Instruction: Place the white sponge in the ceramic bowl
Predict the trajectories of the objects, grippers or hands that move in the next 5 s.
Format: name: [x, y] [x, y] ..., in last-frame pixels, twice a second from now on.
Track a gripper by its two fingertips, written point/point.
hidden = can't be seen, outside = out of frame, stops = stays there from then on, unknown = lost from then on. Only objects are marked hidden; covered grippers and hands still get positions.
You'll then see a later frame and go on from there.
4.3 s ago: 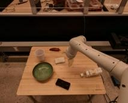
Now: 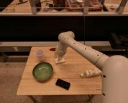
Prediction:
robot's right gripper: [59, 62]/[55, 56] [59, 63]/[54, 58] [62, 63]/[53, 55] [63, 62]/[56, 53] [64, 62]/[58, 53] [63, 63]/[58, 54] [64, 64]/[58, 54] [64, 64]/[58, 55] [64, 64]/[59, 55] [64, 64]/[58, 56] [63, 63]/[59, 57]

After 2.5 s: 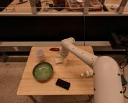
white sponge: [60, 60] [60, 60] [60, 61] [60, 61] [60, 61] [60, 61] [60, 61] [58, 61] [57, 62] [55, 63] [53, 64]
robot's right gripper: [63, 63]/[58, 54] [64, 64]/[58, 54] [64, 64]/[58, 55] [64, 64]/[59, 55] [64, 64]/[58, 56] [63, 63]/[59, 57] [62, 62]/[59, 58] [62, 61]/[59, 57] [61, 60]/[58, 56] [58, 59]/[55, 54] [56, 60]/[53, 56]

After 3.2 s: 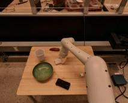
white sponge: [60, 61] [58, 62] [56, 62] [54, 63] [52, 64] [50, 65] [48, 65] [46, 66] [44, 67] [42, 67] [40, 68]
robot's right gripper: [62, 62]/[59, 58] [61, 60]/[58, 56] [59, 59]/[56, 55] [57, 59]/[53, 55] [55, 61]/[51, 57] [53, 62]/[49, 57] [50, 63]/[45, 59] [49, 64]/[44, 60] [45, 66]/[40, 62] [46, 67]/[41, 63] [45, 68]/[40, 64]

